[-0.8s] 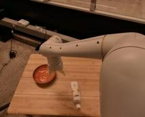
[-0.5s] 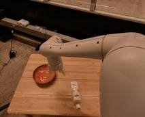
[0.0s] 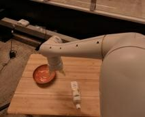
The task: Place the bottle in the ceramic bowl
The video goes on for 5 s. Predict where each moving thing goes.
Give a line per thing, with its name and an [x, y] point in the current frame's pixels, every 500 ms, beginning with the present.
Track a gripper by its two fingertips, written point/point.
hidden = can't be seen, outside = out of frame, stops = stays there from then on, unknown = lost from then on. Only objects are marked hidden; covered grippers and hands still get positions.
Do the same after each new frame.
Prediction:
small bottle with white label and cap: [76, 94] [76, 94] [76, 94] [76, 94] [76, 94] [76, 94] [76, 94] [76, 94] [75, 94] [70, 87] [63, 78]
robot's right gripper: [51, 78]/[65, 77] [51, 78]/[65, 77] [51, 78]/[65, 77] [57, 81]/[70, 79] [62, 87]/[75, 84] [66, 86]/[79, 84] [69, 88]/[81, 87] [68, 91]/[80, 89] [71, 92]/[76, 91] [70, 84]/[71, 84] [61, 76]/[62, 75]

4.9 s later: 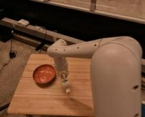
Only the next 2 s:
small bottle with white label and cap: [65, 79] [56, 72] [48, 66] [46, 68] [44, 70]
robot's right gripper: [63, 77]/[64, 77] [54, 70]/[55, 69] [47, 68]/[49, 67] [40, 74]/[49, 68] [38, 75]/[50, 67]

